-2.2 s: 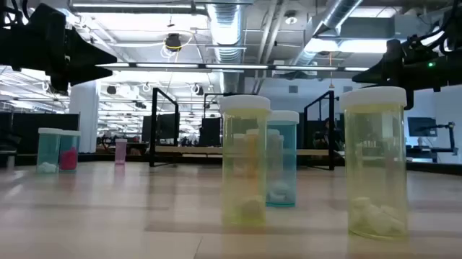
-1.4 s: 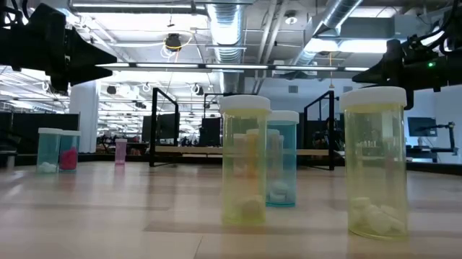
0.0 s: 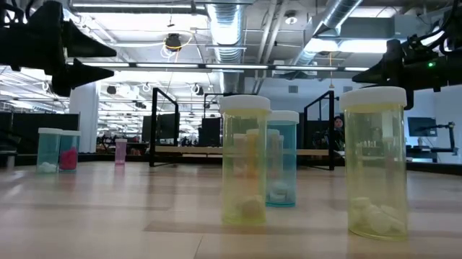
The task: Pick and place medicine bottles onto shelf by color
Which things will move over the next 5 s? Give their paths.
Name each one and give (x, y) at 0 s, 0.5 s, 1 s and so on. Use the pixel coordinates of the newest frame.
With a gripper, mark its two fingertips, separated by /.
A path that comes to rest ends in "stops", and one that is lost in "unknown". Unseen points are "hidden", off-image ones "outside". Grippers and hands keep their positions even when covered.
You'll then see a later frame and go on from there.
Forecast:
robot's left gripper: (114, 75)/(117, 57) (110, 70)/(117, 51) (118, 45)/(132, 29) (145, 26)/(163, 17) (170, 40)/(188, 34) (160, 69)/(179, 62) (124, 82)/(148, 80) (118, 84)/(140, 83) (112, 107)/(133, 110) (117, 115)/(134, 118) (112, 116)/(127, 117)

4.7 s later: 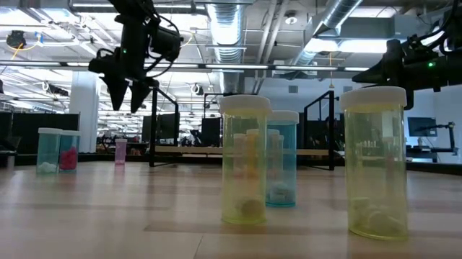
pink pill bottle: (121, 152) (121, 152) (121, 152) (121, 152) (119, 146) (118, 140) (117, 134) (127, 125) (137, 116) (157, 119) (169, 136)
robot's left gripper: (116, 111)/(131, 112) (114, 129)/(128, 130) (112, 146)/(126, 145) (110, 149)/(124, 147) (115, 148)/(123, 147) (117, 148)/(123, 147) (112, 129)/(120, 129) (92, 112)/(104, 112) (129, 101)/(141, 99) (152, 117)/(166, 115) (164, 135)/(179, 135)

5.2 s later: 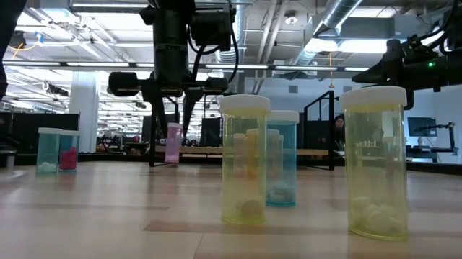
pink pill bottle: (173, 143) (183, 147) (186, 151) (186, 153) (184, 153) stops
robot's left gripper: (169, 138)/(183, 138) (179, 145)/(193, 144) (182, 147)/(195, 145) (180, 149)/(194, 148) (177, 151)/(191, 150) (171, 152)/(197, 150) (160, 138)/(206, 136) (158, 138)/(205, 137) (161, 139)/(208, 136) (161, 139)/(208, 136) (150, 137)/(198, 138)

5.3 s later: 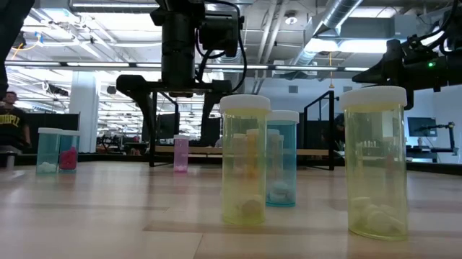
pink pill bottle: (181, 154) (181, 154) (181, 154) (183, 154) (185, 153) (188, 148) (192, 138) (196, 127) (207, 130) (208, 132) (208, 134)
robot's left gripper: (154, 138)/(200, 138) (166, 139)/(205, 138) (170, 139)/(199, 138) (169, 148)/(191, 147) (175, 148)/(189, 147) (187, 142)/(200, 141) (197, 114)/(209, 113) (192, 118)/(201, 118) (204, 126)/(213, 126) (204, 128)/(212, 127) (204, 130)/(212, 130)

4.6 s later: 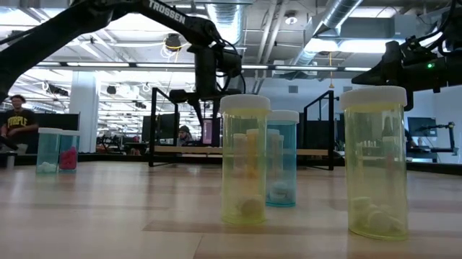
robot's left gripper: (202, 128)/(211, 127) (204, 133)/(213, 133) (202, 135)/(211, 134) (200, 135)/(208, 135) (199, 135)/(207, 135) (199, 134)/(207, 134) (200, 134)/(209, 135) (198, 135)/(218, 134) (201, 134)/(227, 132) (212, 125)/(241, 123) (189, 87)/(220, 87)

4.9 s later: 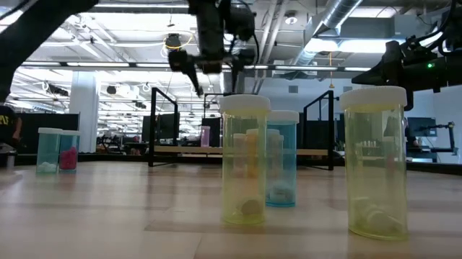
blue bottle with red pills: (69, 151) (69, 151) (69, 151) (69, 151) (69, 151) (69, 151) (69, 151) (69, 151) (70, 151) (75, 150) (92, 132)
robot's left gripper: (199, 96)/(230, 95) (152, 69)/(178, 70) (81, 91)/(110, 92) (68, 114)/(98, 116) (57, 116)/(108, 120) (48, 143)/(103, 145) (48, 152)/(98, 154) (58, 153)/(89, 154) (64, 153)/(80, 154) (70, 154)/(83, 153) (89, 135)/(102, 134)

